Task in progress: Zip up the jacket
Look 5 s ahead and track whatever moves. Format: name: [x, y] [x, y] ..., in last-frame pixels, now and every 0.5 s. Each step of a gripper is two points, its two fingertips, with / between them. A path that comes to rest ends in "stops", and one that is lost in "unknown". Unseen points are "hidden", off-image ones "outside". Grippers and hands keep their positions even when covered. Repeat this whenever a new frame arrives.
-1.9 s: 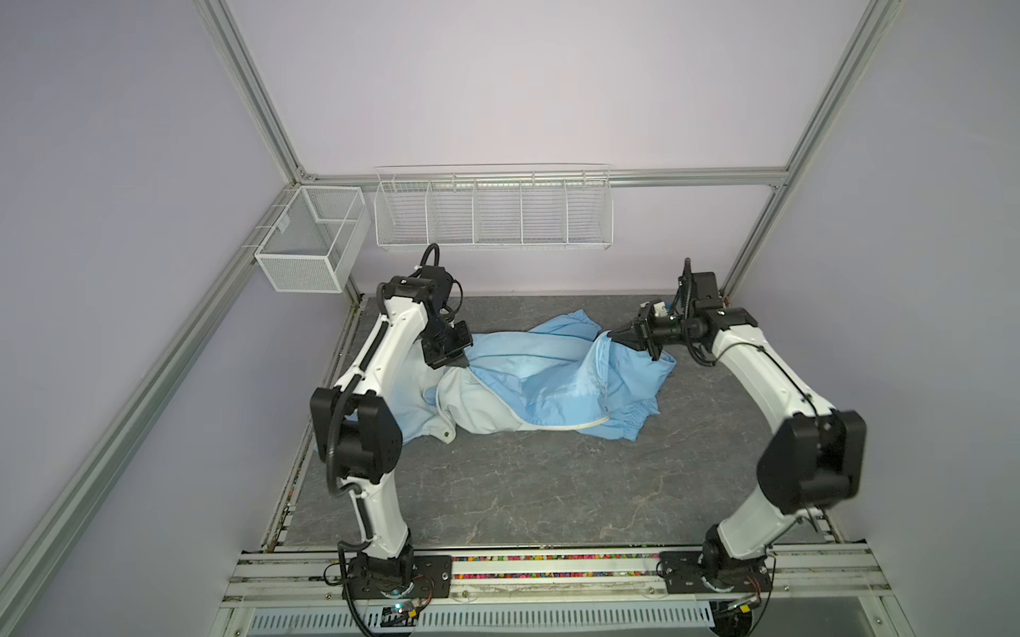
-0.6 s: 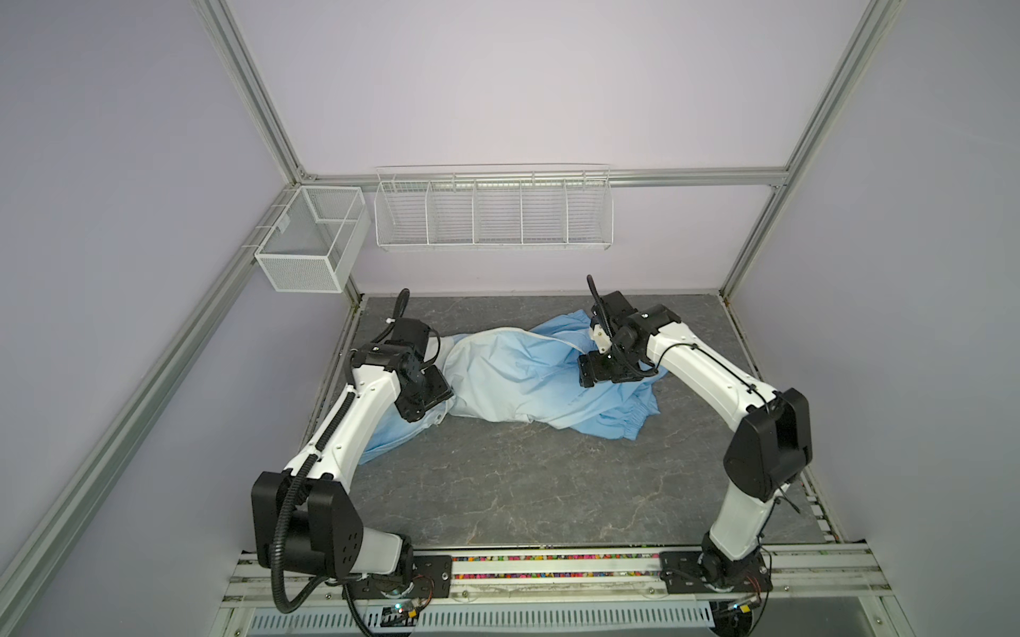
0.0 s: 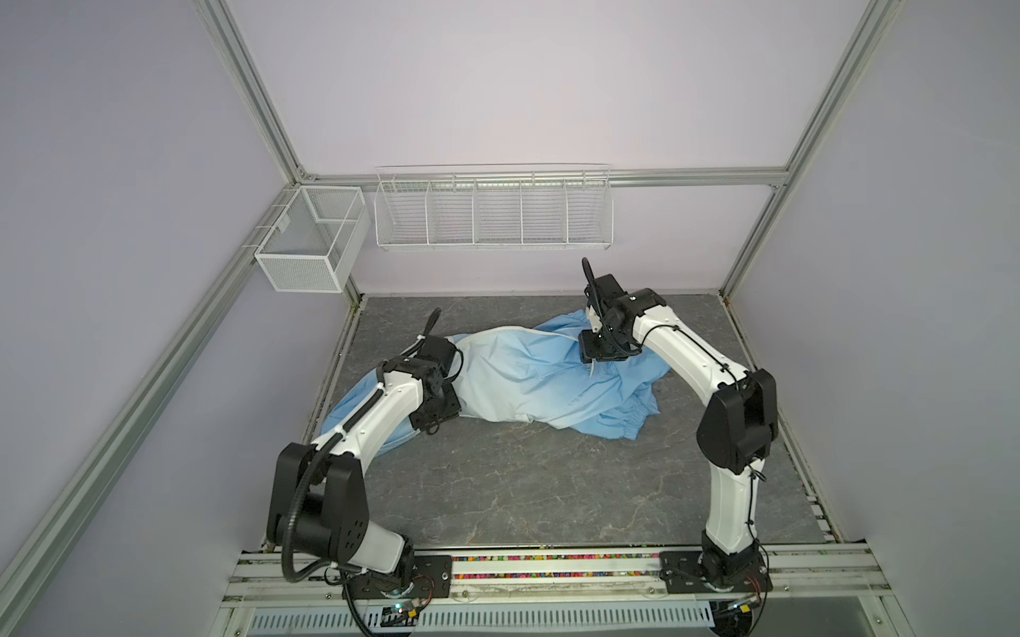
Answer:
blue and white jacket: [510, 382] [518, 377] [515, 365] [513, 364] [507, 364] [502, 361] [505, 353] stops
robot's left gripper: [433, 422]/[448, 416] [413, 387]/[414, 387] [388, 312]/[390, 311] [392, 334]/[414, 319] [480, 420]/[497, 402] [484, 392]/[497, 381] [479, 355]/[493, 345] [452, 353]/[472, 338] [499, 383]/[519, 369] [476, 390]/[495, 372] [436, 416]/[454, 394]
robot's right gripper: [582, 359]/[604, 357] [604, 338]/[606, 338] [612, 263]/[626, 263] [633, 326]/[663, 334] [620, 381]/[648, 390] [588, 410]/[597, 412] [524, 425]/[537, 424] [578, 347]/[604, 354] [605, 359]/[629, 372] [604, 342]/[613, 350] [540, 357]/[541, 357]

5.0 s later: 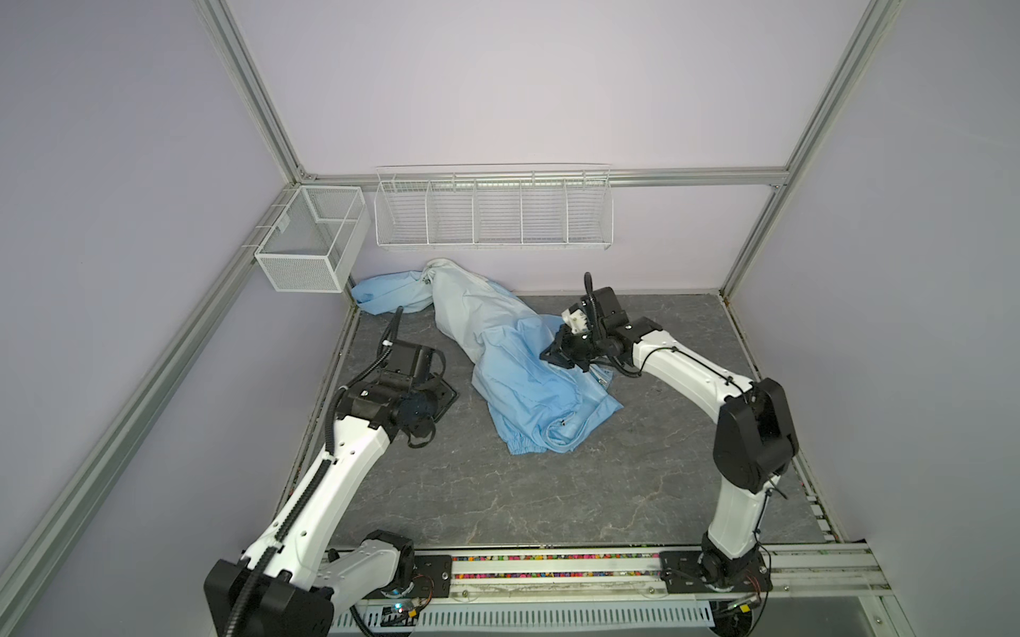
blue and white jacket: [502, 352] [499, 352] [500, 357] [502, 358] [504, 358] [504, 356] [491, 372] [483, 390] [483, 390] [483, 390] [491, 388]
robot's left gripper: [436, 416]/[454, 394] [409, 422]/[428, 399] [447, 434]/[464, 411] [508, 414]/[526, 395] [513, 412]/[528, 399] [517, 398]/[518, 398] [450, 421]/[450, 420] [410, 441]/[423, 427] [459, 409]/[479, 395] [508, 443]/[518, 437] [497, 467]/[505, 461]
robot's right gripper: [540, 357]/[541, 357] [526, 407]/[527, 408] [533, 409]/[534, 410] [574, 397]/[575, 398] [576, 392]/[577, 393] [580, 387]/[581, 388] [537, 402]/[539, 403] [573, 389]/[590, 399] [577, 394]/[600, 401] [562, 397]/[583, 400] [574, 391]/[575, 391]

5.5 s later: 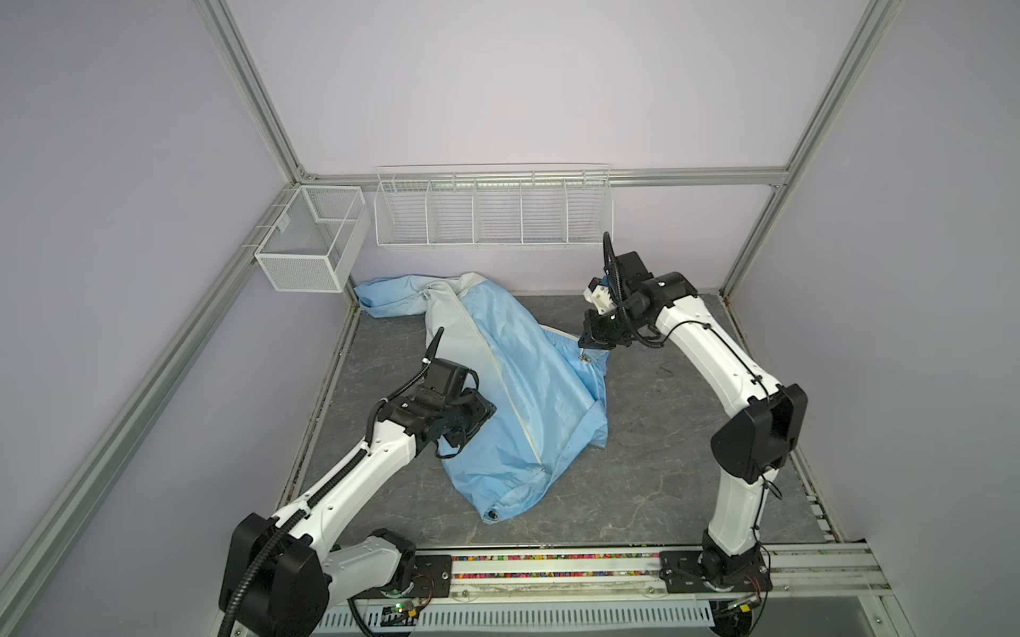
blue and white jacket: [499, 385] [494, 405] [492, 412] [492, 412] [492, 412] [492, 403] [491, 382] stops
robot's left gripper: [479, 427]/[495, 409] [480, 409]/[494, 389] [503, 426]/[520, 409] [515, 441]/[535, 426] [507, 455]/[524, 438] [500, 465]/[507, 457] [496, 413]/[501, 409] [465, 413]/[481, 402] [482, 452]/[500, 431] [498, 460]/[512, 437] [487, 450]/[491, 443]
robot's right gripper: [580, 345]/[581, 346] [545, 420]/[549, 420] [556, 423]/[575, 423] [579, 430]/[595, 435] [561, 436]/[574, 439] [557, 453]/[566, 454] [551, 437]/[559, 440] [534, 433]/[546, 437] [533, 411]/[553, 416] [538, 416]/[560, 421] [542, 413]/[563, 419]

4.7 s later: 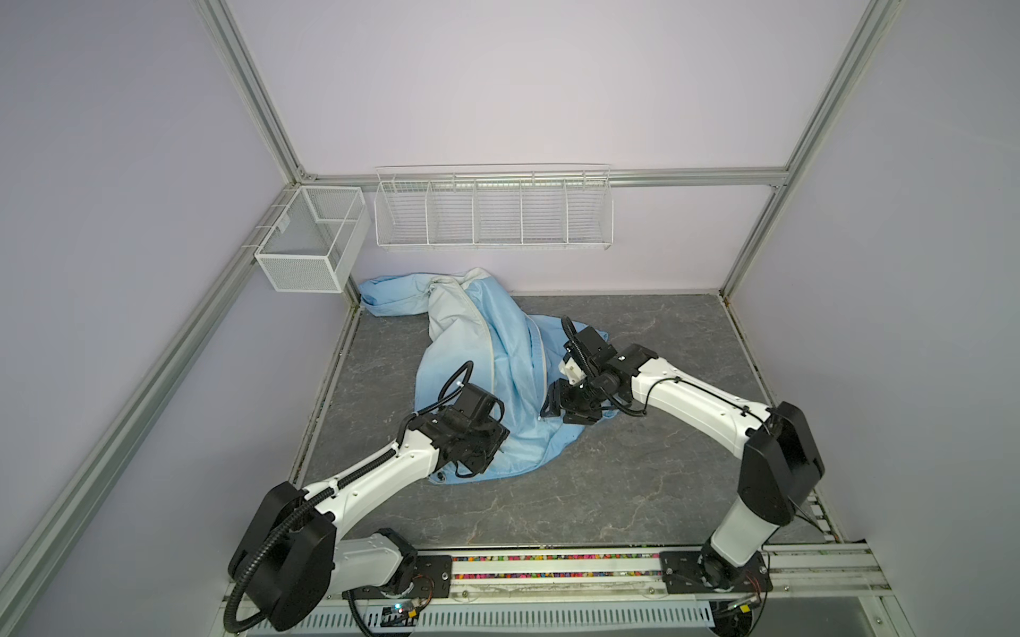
robot's left gripper: [492, 456]/[505, 435] [489, 446]/[489, 445] [488, 421]/[488, 421] [492, 404]/[492, 404] [488, 407]/[490, 399] [495, 428]/[499, 409] [501, 425]/[504, 408] [503, 420]/[505, 412] [507, 427]/[511, 411] [495, 435]/[499, 415] [507, 435]/[514, 415]
robot's right gripper: [542, 414]/[563, 420] [536, 413]/[556, 421] [507, 394]/[523, 413] [495, 394]/[505, 408] [493, 396]/[494, 398] [496, 398]/[497, 399] [498, 398]/[499, 399] [501, 405]/[502, 406] [503, 408]/[504, 409] [515, 406]/[516, 407] [517, 408]/[518, 409]

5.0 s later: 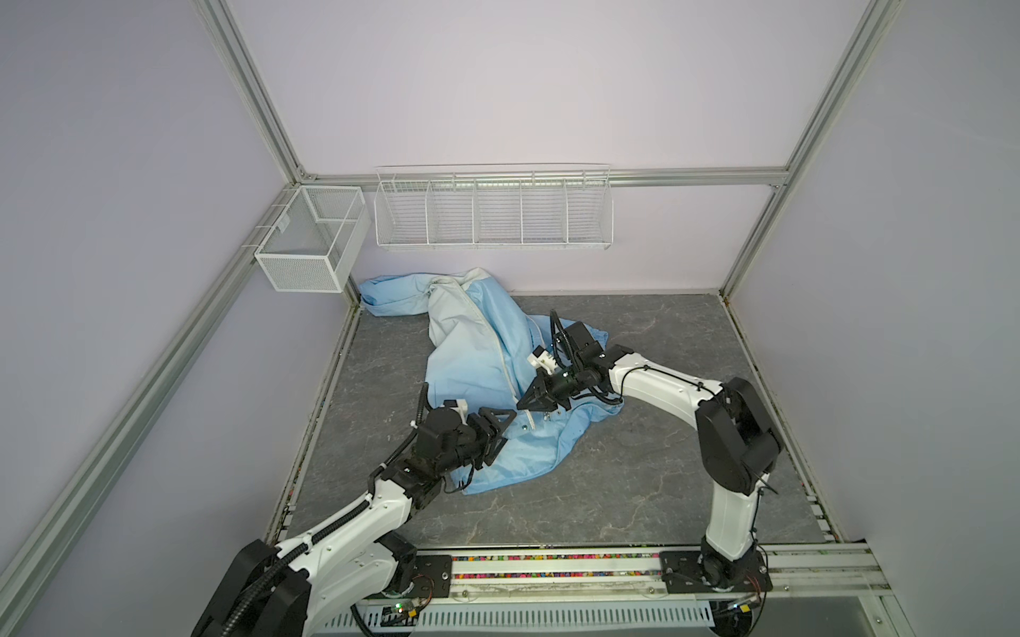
robot's left gripper: [507, 435]/[514, 415] [522, 426]/[526, 414] [525, 422]/[527, 417] [527, 422]/[528, 421] [520, 422]/[521, 421] [519, 424]/[521, 419] [516, 436]/[522, 422] [528, 429]/[531, 423] stops

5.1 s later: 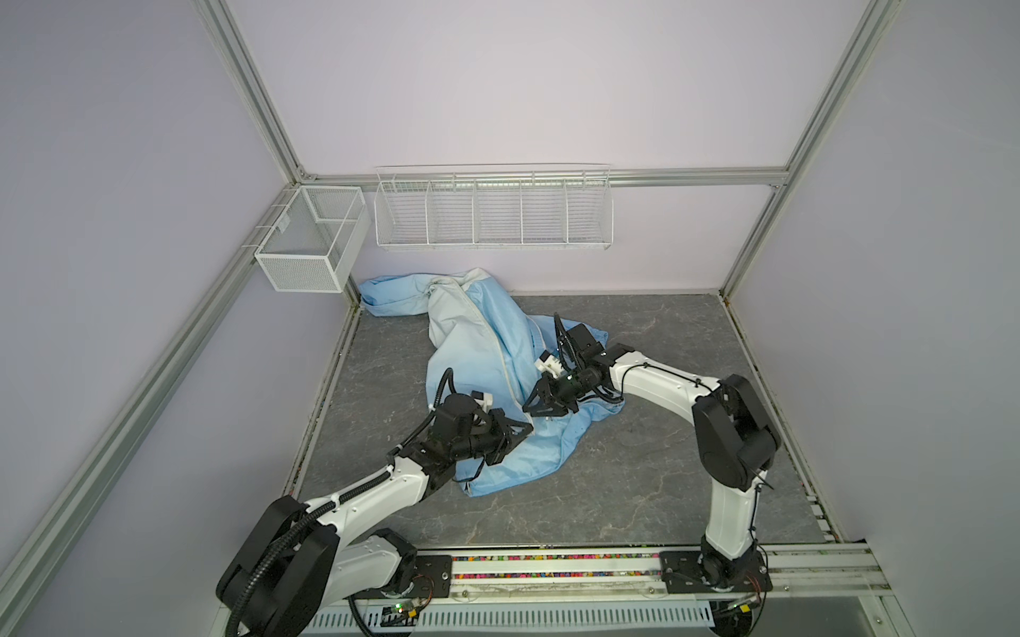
robot's left gripper: [531, 430]/[531, 430] [522, 429]/[523, 429] [518, 435]/[518, 434] [520, 431]/[520, 430] [536, 413]/[536, 413] [543, 409]/[543, 408] [548, 408]/[548, 407] [560, 399]/[560, 399] stops
robot's right gripper: [523, 410]/[531, 414] [553, 407]/[570, 419] [550, 403]/[564, 422] [558, 388]/[562, 392] [550, 381]/[556, 386] [527, 384]/[533, 388] [536, 385]/[550, 394] [561, 391]/[585, 410] [568, 387]/[583, 409] stops

